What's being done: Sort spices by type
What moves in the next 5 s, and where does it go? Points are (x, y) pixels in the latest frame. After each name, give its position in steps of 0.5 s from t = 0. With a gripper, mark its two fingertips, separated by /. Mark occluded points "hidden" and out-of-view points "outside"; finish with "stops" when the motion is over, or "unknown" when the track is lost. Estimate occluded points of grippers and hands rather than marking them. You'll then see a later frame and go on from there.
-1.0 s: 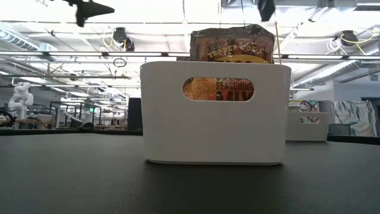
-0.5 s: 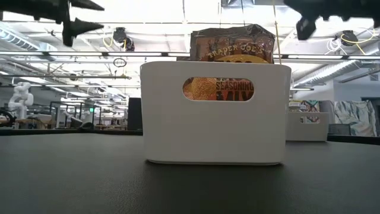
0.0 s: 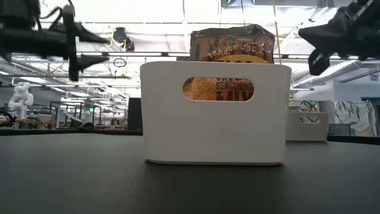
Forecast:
left gripper: (109, 58)/(110, 42) (108, 70)/(110, 57) (107, 82)/(109, 73) (106, 91)/(109, 85) stops
right gripper: (298, 34)/(299, 30) (296, 44)/(296, 41) (293, 55)/(294, 52) (292, 63)/(292, 60) stops

